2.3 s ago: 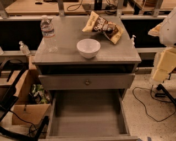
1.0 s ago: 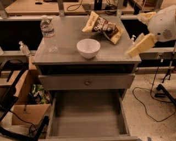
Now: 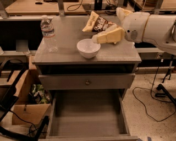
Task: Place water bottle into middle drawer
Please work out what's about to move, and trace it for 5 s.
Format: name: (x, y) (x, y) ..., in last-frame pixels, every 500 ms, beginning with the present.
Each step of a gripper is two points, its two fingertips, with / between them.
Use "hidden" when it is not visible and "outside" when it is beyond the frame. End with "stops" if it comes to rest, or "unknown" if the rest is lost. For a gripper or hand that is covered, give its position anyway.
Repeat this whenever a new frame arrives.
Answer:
clear plastic water bottle: (49, 35) (49, 35) (49, 35) (49, 35) (49, 35) (49, 35) (46, 35) (45, 35) (43, 36) (40, 27) (47, 35)
robot gripper: (93, 39)/(117, 9) (84, 36)/(108, 8) (75, 33)/(100, 7) (56, 33)/(80, 12) (39, 34)/(62, 15) (31, 34)/(51, 18) (31, 31)/(43, 22) (31, 29)/(41, 22) (31, 29)/(40, 23) (25, 21)/(36, 12) (33, 31)/(43, 21)

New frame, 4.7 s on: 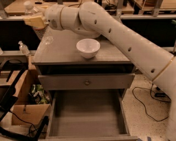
clear plastic water bottle: (39, 24) (52, 41) (65, 58) (73, 69) (74, 69) (77, 86) (79, 99) (81, 102) (83, 106) (85, 109) (86, 110)
robot gripper: (23, 19)/(34, 9) (37, 37)/(47, 27) (52, 55)/(60, 44) (61, 67)/(69, 56) (63, 66)/(70, 56) (68, 84)/(74, 74) (71, 98)/(77, 88) (74, 102)/(78, 92) (76, 106)/(80, 96) (78, 109)/(82, 100) (78, 109)/(83, 101)

